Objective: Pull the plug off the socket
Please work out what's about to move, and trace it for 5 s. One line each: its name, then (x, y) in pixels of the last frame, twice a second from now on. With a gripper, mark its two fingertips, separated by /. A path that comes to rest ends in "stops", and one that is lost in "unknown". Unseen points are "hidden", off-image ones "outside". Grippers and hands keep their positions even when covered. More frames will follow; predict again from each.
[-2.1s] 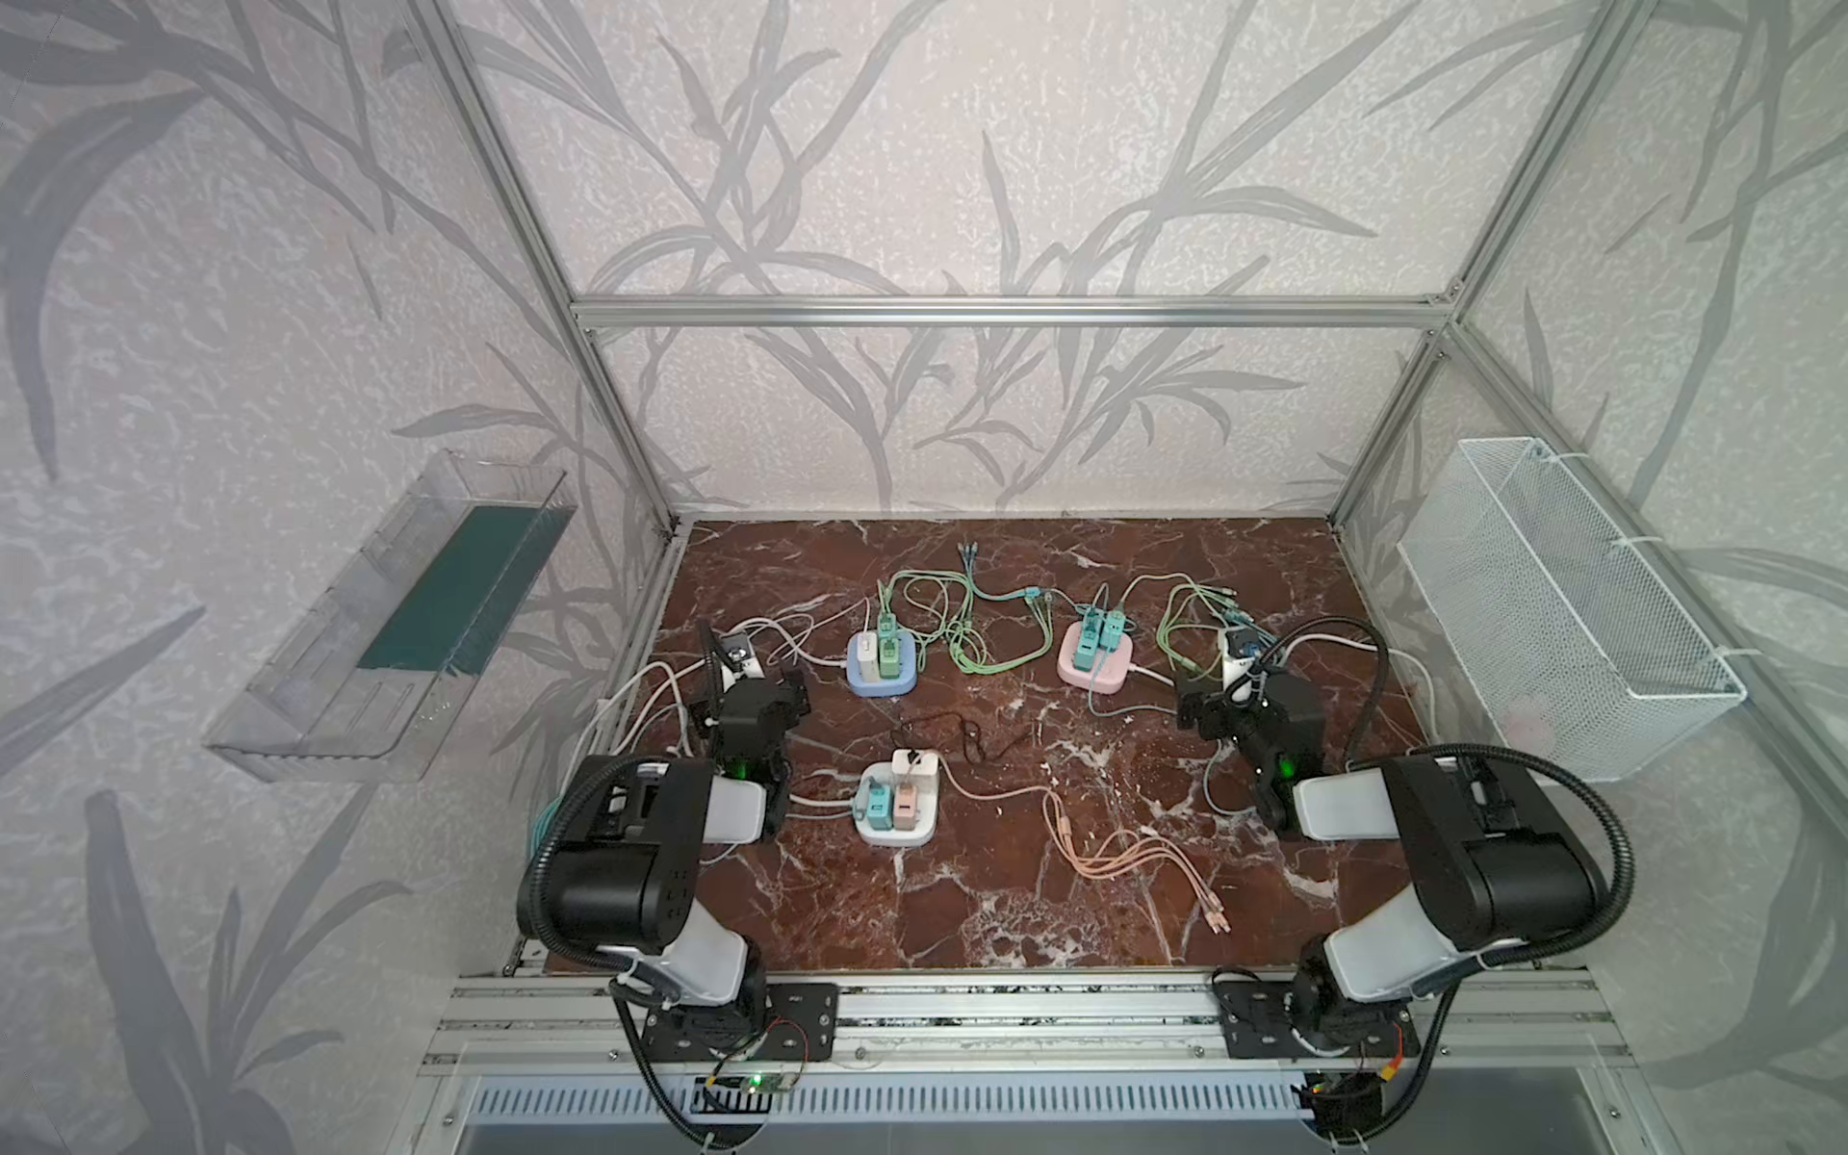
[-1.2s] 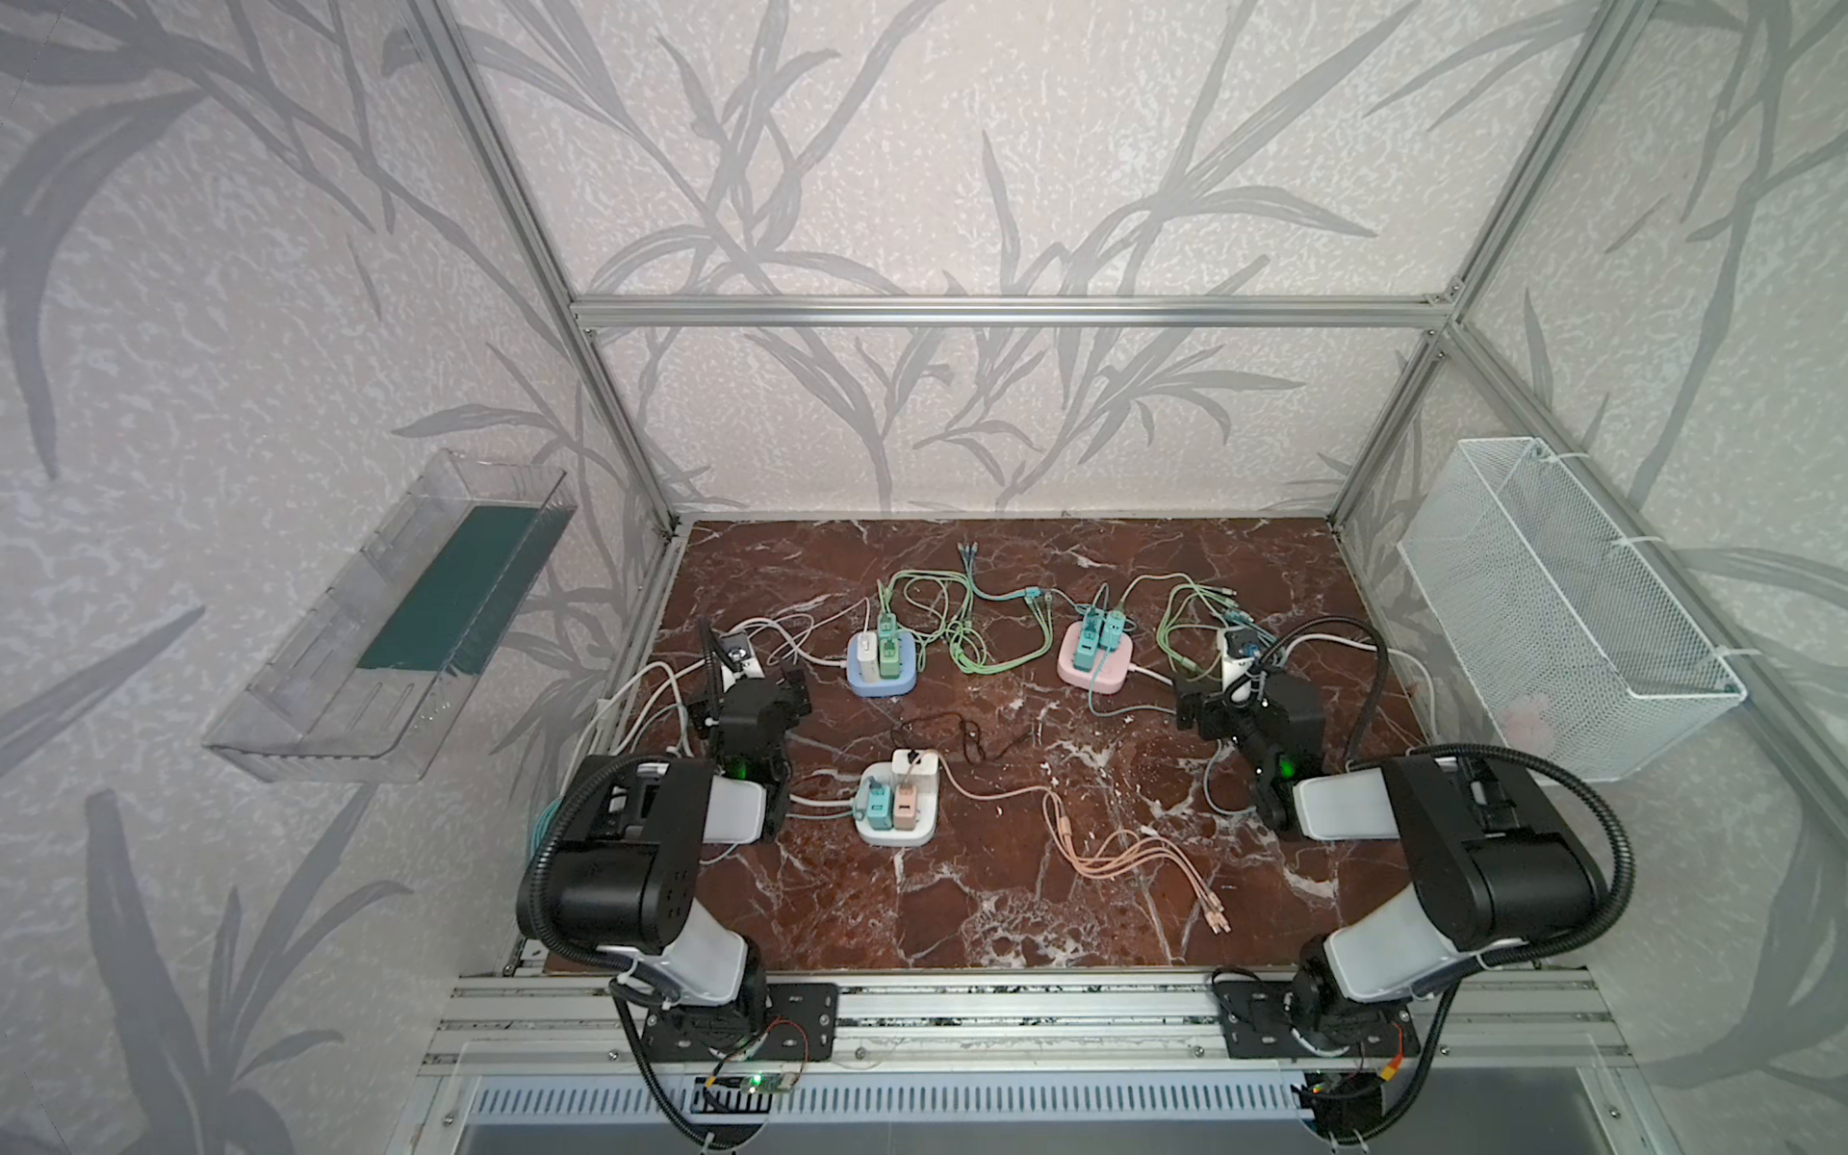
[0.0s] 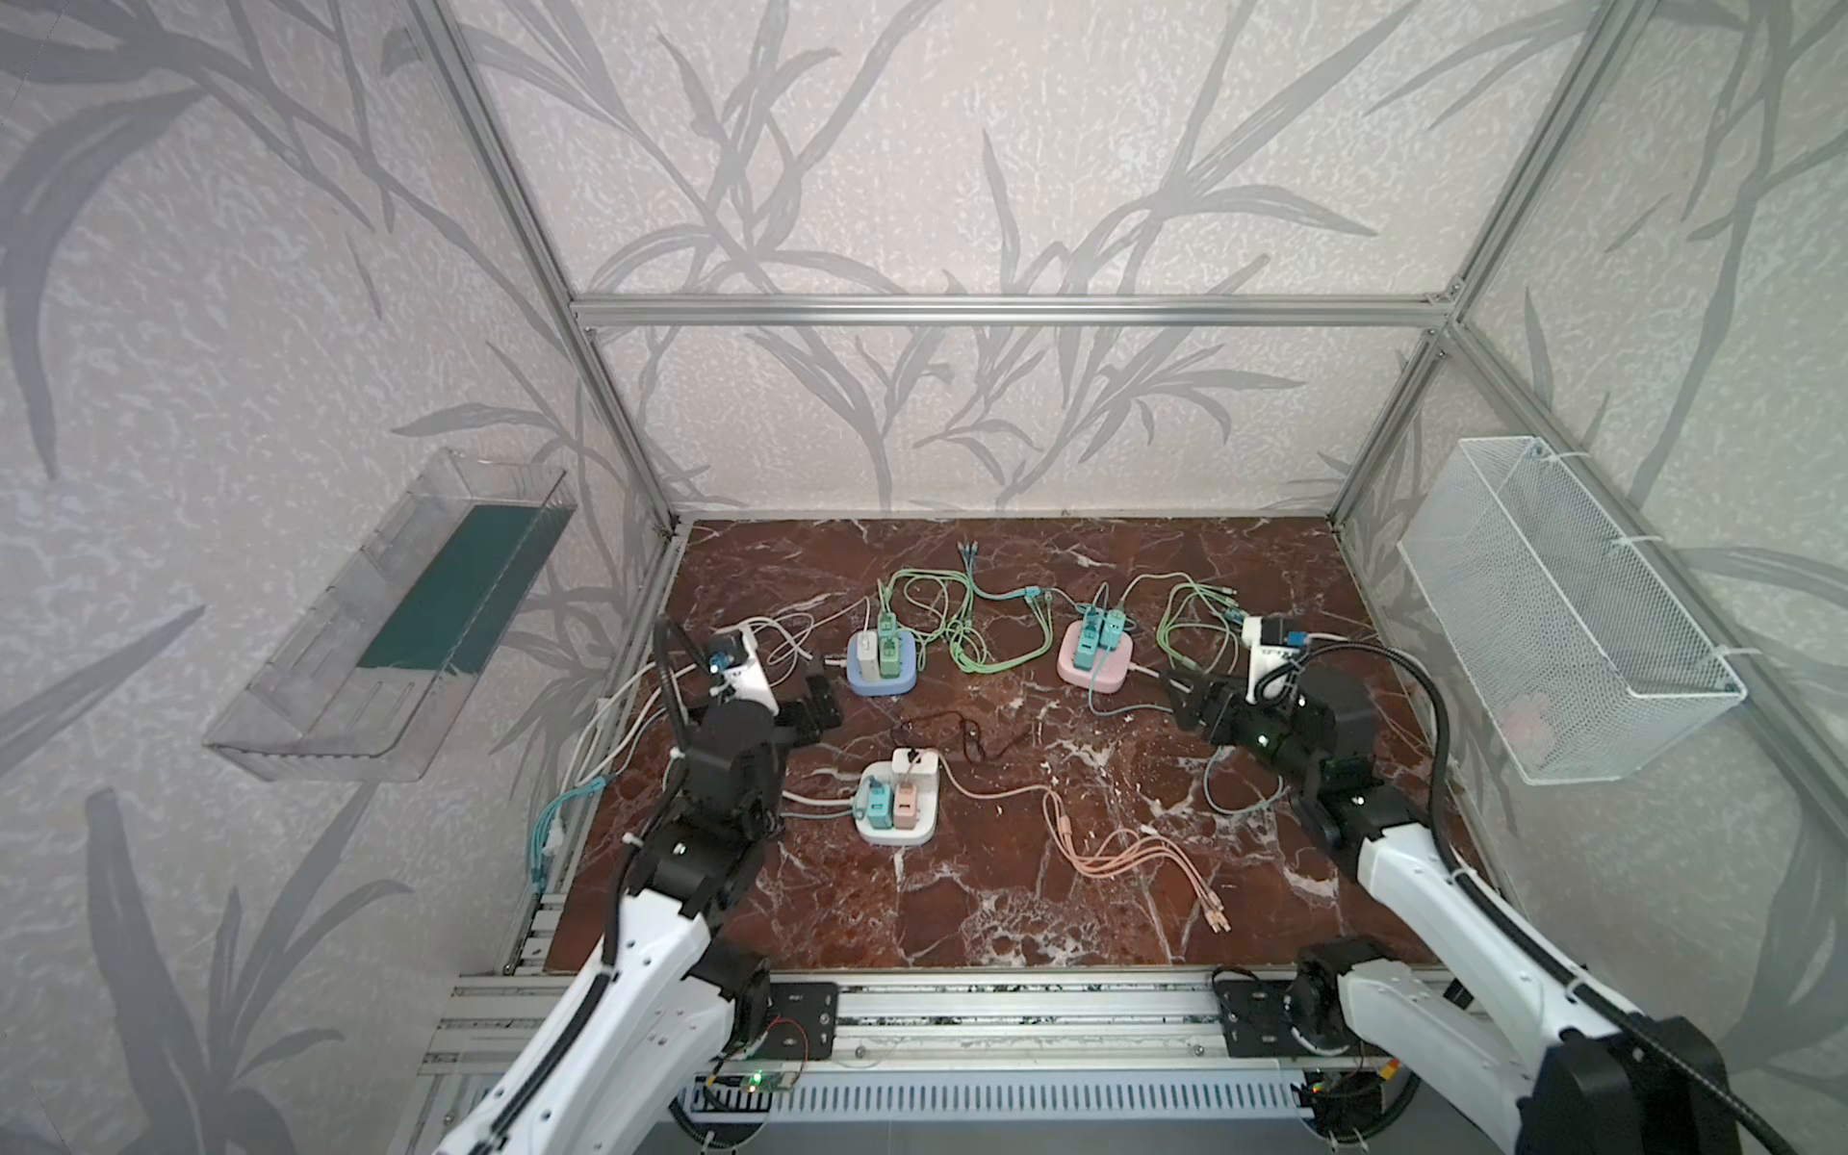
robot's left gripper: (737, 673)/(815, 656) (766, 752)/(838, 737) (800, 788)/(854, 779) (856, 824)/(898, 822) (850, 833)/(888, 826) (864, 828)/(890, 823) (873, 819)/(894, 816) (860, 810)/(887, 805) (860, 797)/(886, 793) (869, 800)/(889, 798) (875, 806)/(896, 804)
robot's right gripper: (1163, 673)/(1206, 677) (1054, 770)/(1091, 762) (988, 819)/(1024, 810) (964, 829)/(993, 825) (939, 819)/(968, 817) (933, 818)/(960, 816) (932, 822)/(960, 820) (934, 824)/(961, 822) (933, 822)/(959, 821) (928, 816)/(954, 814) (934, 806)/(961, 806)

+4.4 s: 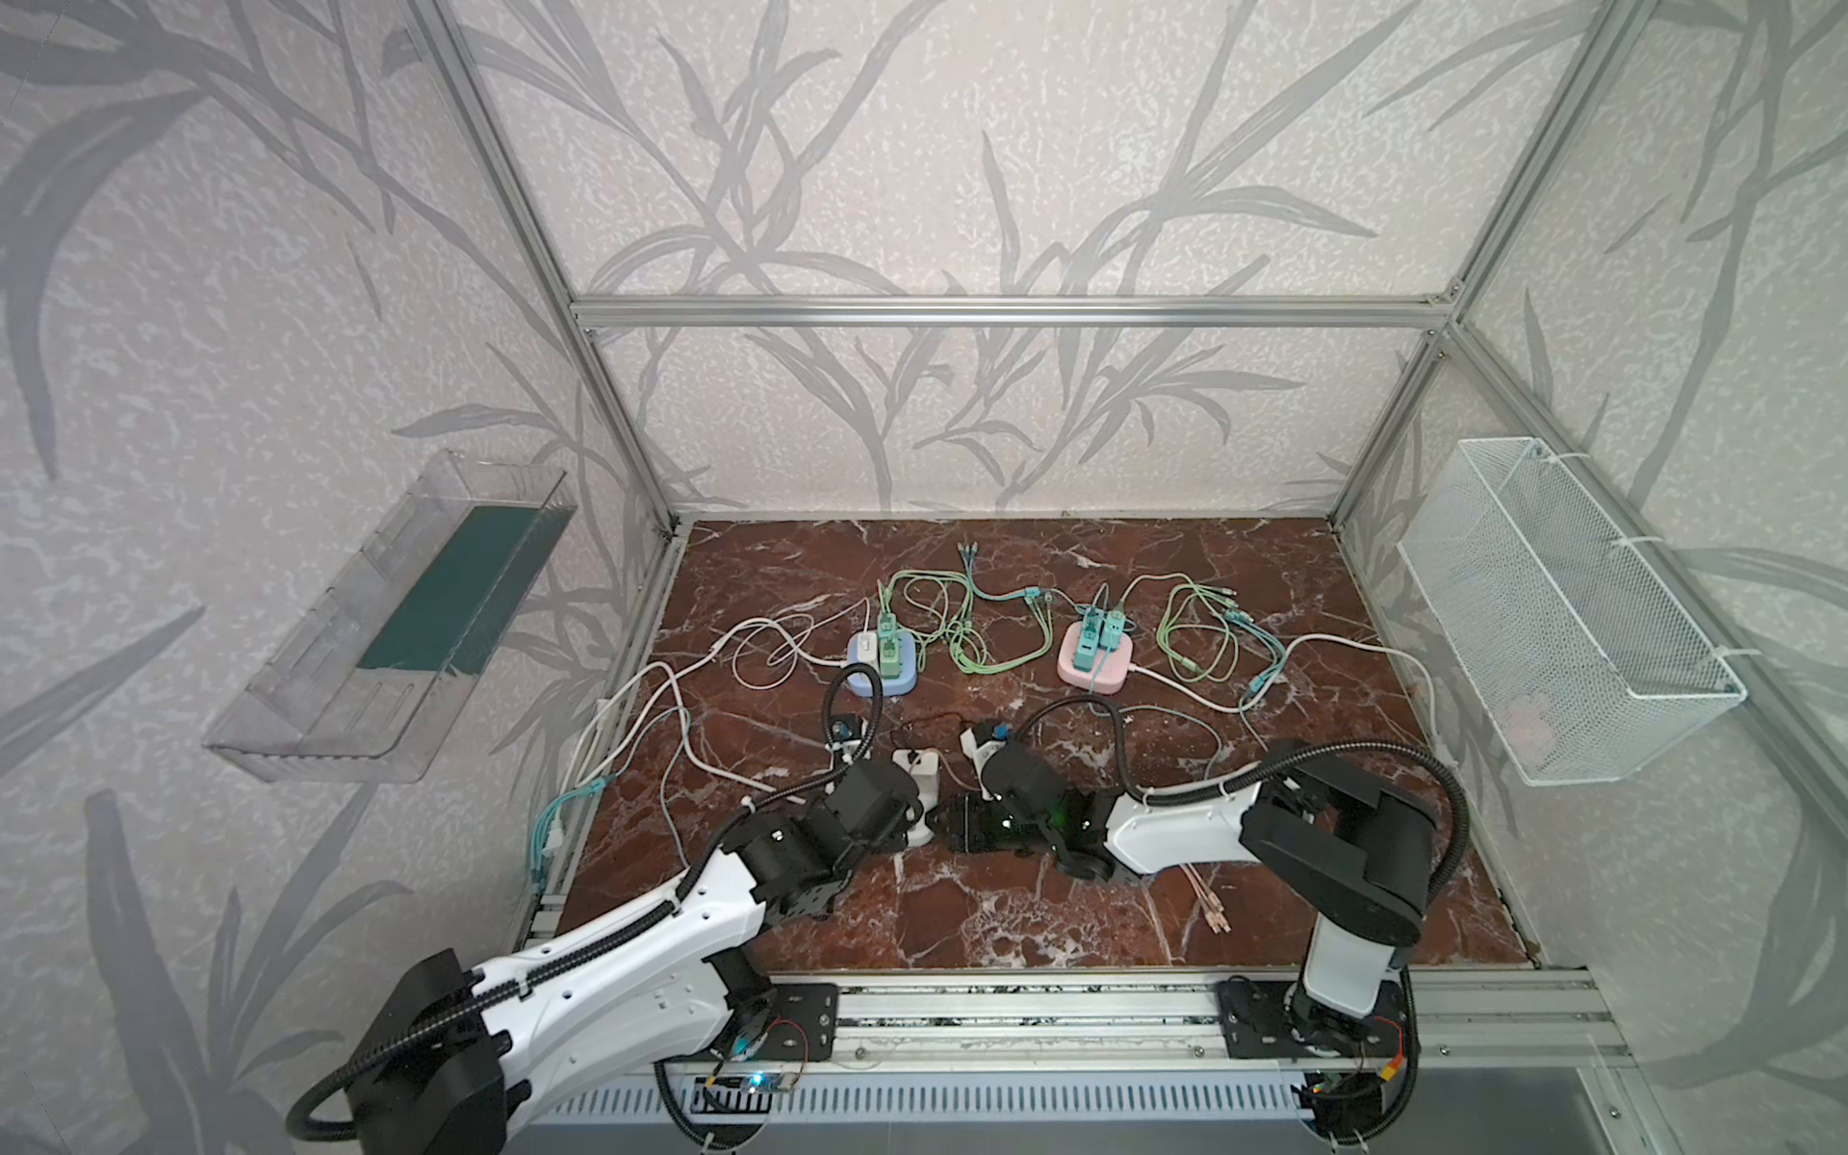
white power socket: (898, 806) (905, 806) (911, 806) (917, 806) (934, 808) (954, 812) (971, 814) stops
white plug with black cable: (915, 765) (923, 764) (931, 763) (937, 762) (957, 767) (977, 772) (994, 774) stops
robot's left gripper: (868, 799)/(889, 797) (872, 804)/(896, 803) (887, 801)/(904, 800) (895, 801)/(913, 800) (915, 802)/(932, 802) (930, 807)/(947, 808) (950, 806)/(968, 808) stops
robot's right gripper: (928, 817)/(954, 815) (929, 813)/(956, 812) (937, 804)/(964, 804) (940, 804)/(960, 804) (961, 811)/(980, 809) (976, 816)/(995, 814) (995, 820)/(1017, 817) (1001, 814)/(1023, 811) stops

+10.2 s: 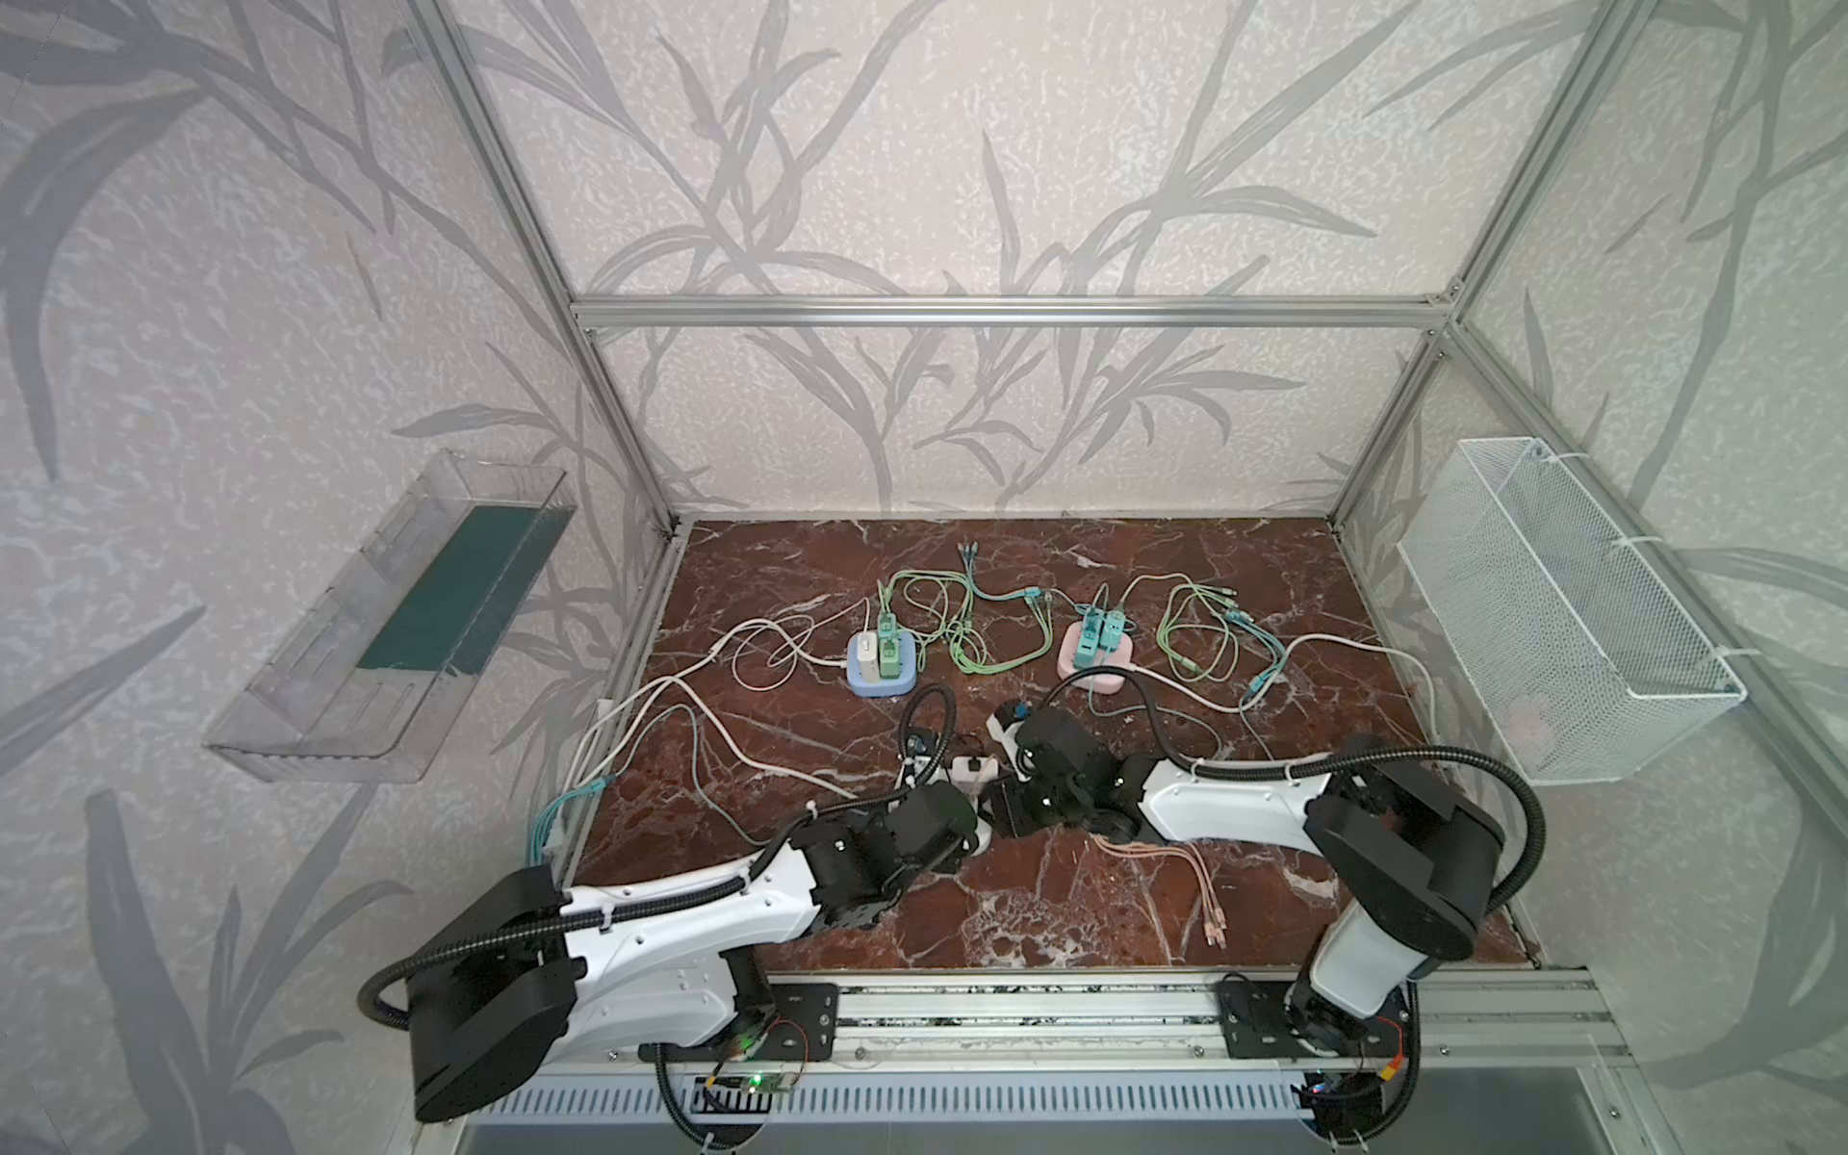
robot's left gripper: (936, 811)/(953, 813) (931, 815)/(948, 818) (932, 808)/(948, 811) (932, 806)/(948, 809) (931, 801)/(948, 804) (914, 794)/(930, 795) (890, 797)/(906, 796) (860, 806)/(875, 802) (867, 818)/(882, 814) (847, 839)/(887, 823) (806, 821)/(863, 800)
robot's right gripper: (983, 819)/(1011, 809) (978, 823)/(1006, 812) (979, 822)/(1006, 811) (979, 821)/(1007, 810) (980, 818)/(1009, 808) (982, 815)/(1011, 805) (986, 813)/(1015, 803) (1008, 819)/(1037, 808) (1023, 825)/(1053, 813) stops

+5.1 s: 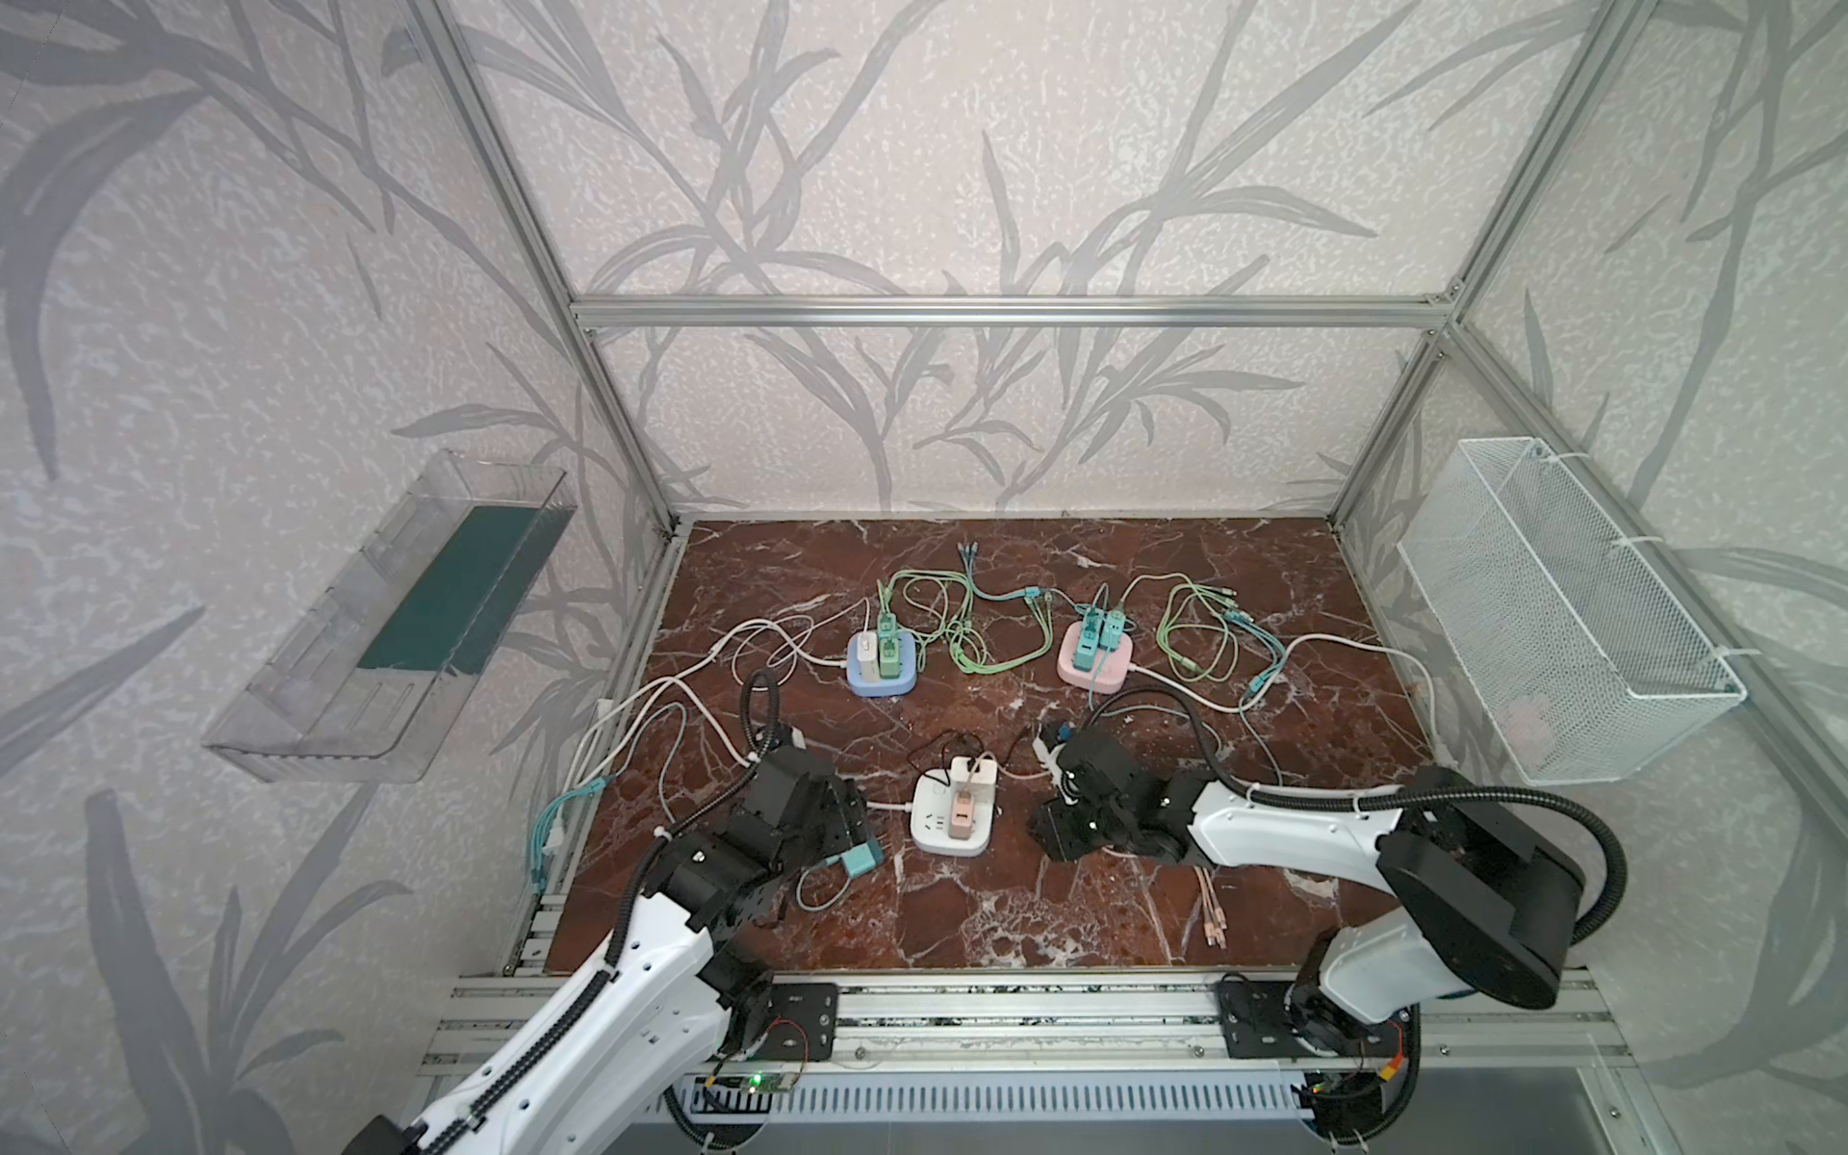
robot's left gripper: (803, 821)/(861, 800) (820, 809)/(877, 798) (875, 810)/(935, 816) (925, 812)/(984, 826) (947, 808)/(1000, 821) (940, 808)/(983, 816) (947, 812)/(971, 816) (953, 814)/(971, 817) (955, 815)/(973, 818) (964, 802)/(983, 805) (970, 797)/(988, 800)
robot's right gripper: (1030, 830)/(1061, 818) (1039, 839)/(1070, 827) (1037, 840)/(1067, 830) (1022, 828)/(1050, 821) (1020, 824)/(1048, 818) (1021, 824)/(1050, 819) (1010, 819)/(1039, 816) (990, 814)/(1017, 813) stops

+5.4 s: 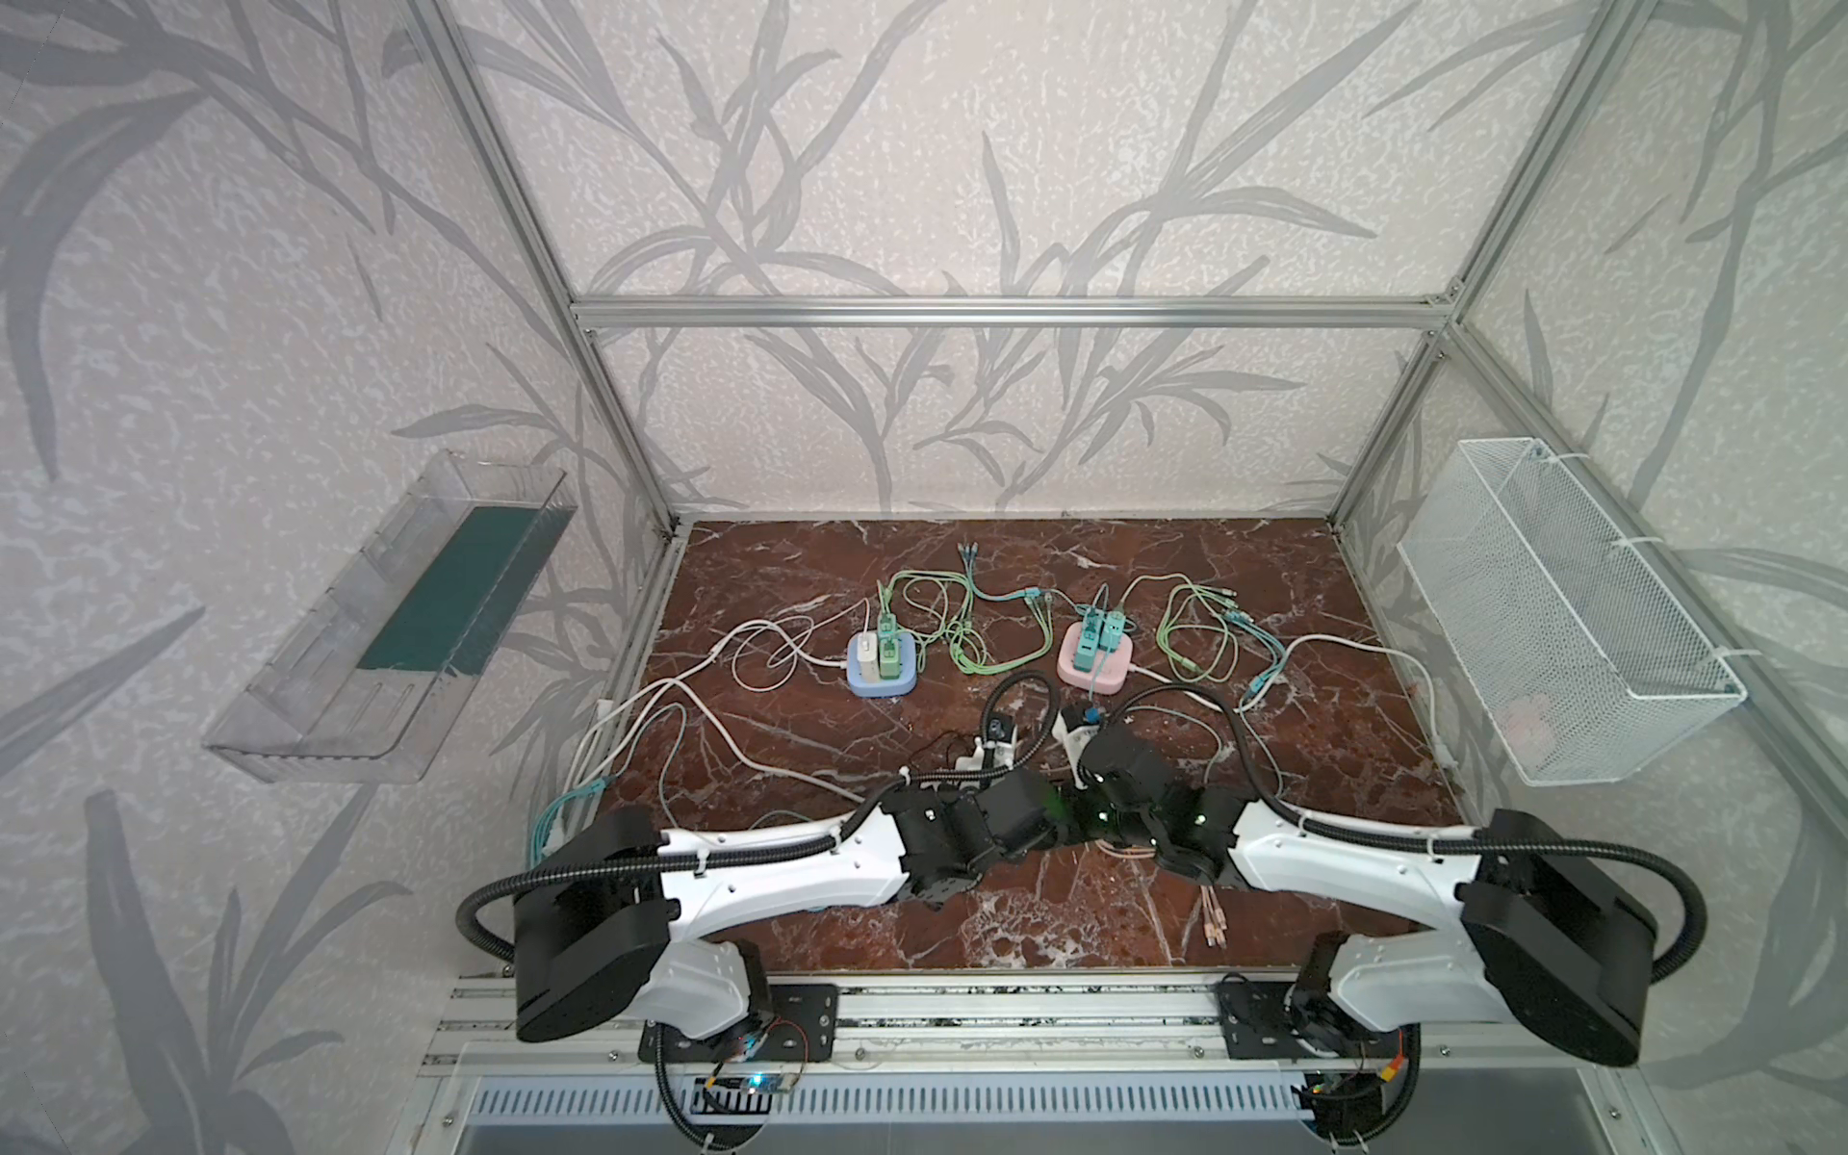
robot's left gripper: (988, 797)/(1007, 801) (1016, 811)/(1034, 817) (1029, 822)/(1046, 830) (1031, 818)/(1054, 834) (1027, 816)/(1064, 845) (1030, 803)/(1084, 837) (945, 801)/(1021, 828) (853, 805)/(931, 805) (846, 808)/(920, 807) (860, 814)/(929, 819) (882, 816)/(936, 822)
robot's right gripper: (1014, 802)/(1049, 797) (1096, 795)/(1132, 797) (1138, 801)/(1176, 809) (1144, 804)/(1183, 812) (1156, 806)/(1196, 816) (1142, 803)/(1178, 807) (1083, 827)/(1118, 808) (1007, 826)/(1041, 790) (999, 804)/(1023, 762) (968, 808)/(981, 765) (968, 802)/(976, 771)

